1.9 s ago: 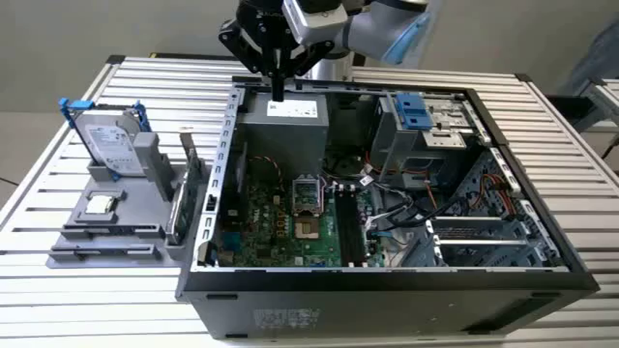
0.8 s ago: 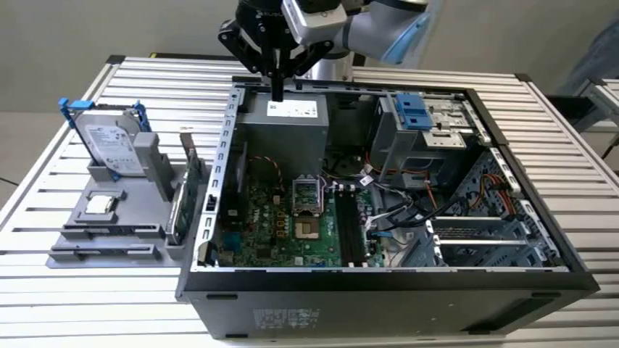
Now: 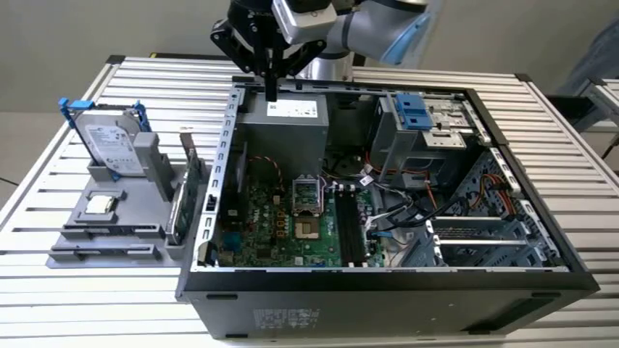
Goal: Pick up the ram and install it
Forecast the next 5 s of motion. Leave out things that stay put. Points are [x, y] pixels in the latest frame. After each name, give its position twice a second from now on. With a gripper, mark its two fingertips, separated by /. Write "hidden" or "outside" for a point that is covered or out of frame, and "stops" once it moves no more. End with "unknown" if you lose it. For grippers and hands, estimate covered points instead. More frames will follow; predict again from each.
gripper: [273, 97]/[273, 97] [267, 97]/[267, 97] [260, 97]/[260, 97] [254, 97]/[254, 97] [248, 97]/[248, 97] [241, 97]/[241, 97] [235, 97]/[235, 97] [229, 97]/[229, 97] [222, 97]/[222, 97] [216, 98]/[216, 98] [210, 98]/[210, 98]

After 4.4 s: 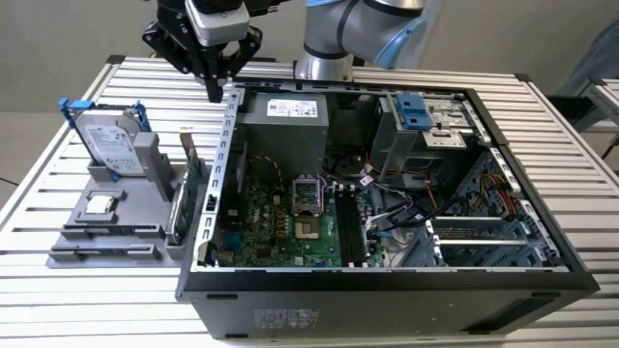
gripper: [217, 98]/[217, 98] [211, 98]/[211, 98] [205, 98]/[205, 98] [197, 99]/[197, 99] [190, 99]/[190, 99] [182, 99]/[182, 99] [175, 99]/[175, 99] [168, 100]/[168, 100] [161, 100]/[161, 100] [154, 100]/[154, 100] [148, 100]/[148, 100]

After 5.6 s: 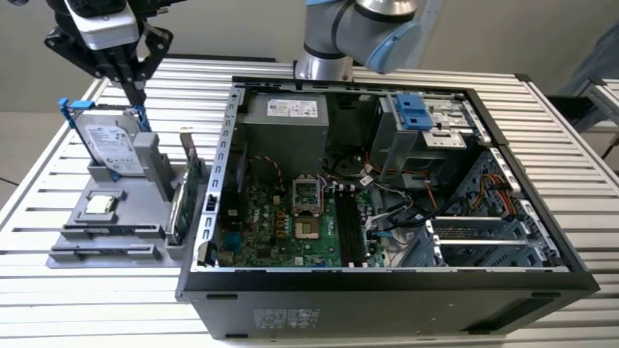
gripper: [140, 100]/[140, 100] [133, 100]/[133, 100] [126, 101]/[126, 101] [119, 101]/[119, 101] [112, 101]/[112, 101] [106, 101]/[106, 101] [100, 101]/[100, 101] stops

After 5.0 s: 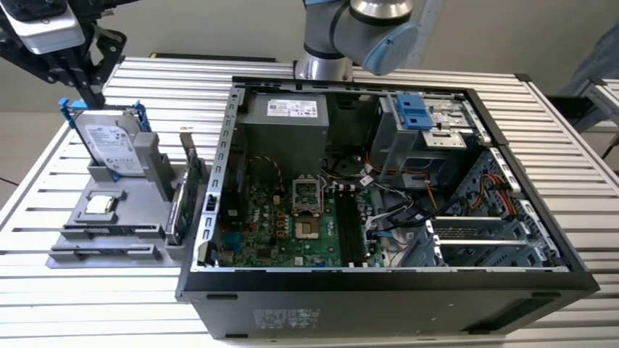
gripper: [98, 104]/[98, 104] [97, 106]/[97, 106] [96, 109]/[96, 109] [94, 111]/[94, 111] [93, 114]/[93, 114] [91, 117]/[91, 117] [89, 120]/[89, 120] [88, 123]/[88, 123] [86, 126]/[86, 126] [84, 129]/[84, 129] [82, 133]/[82, 133]

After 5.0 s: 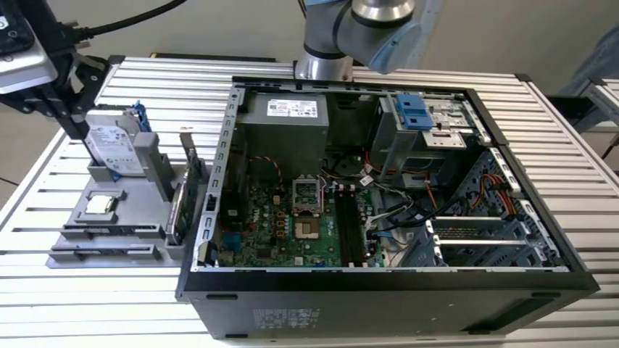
gripper: [82, 133]/[82, 133] [80, 136]/[80, 136] [78, 139]/[78, 139] [76, 143]/[76, 143] [74, 146]/[74, 146] stops

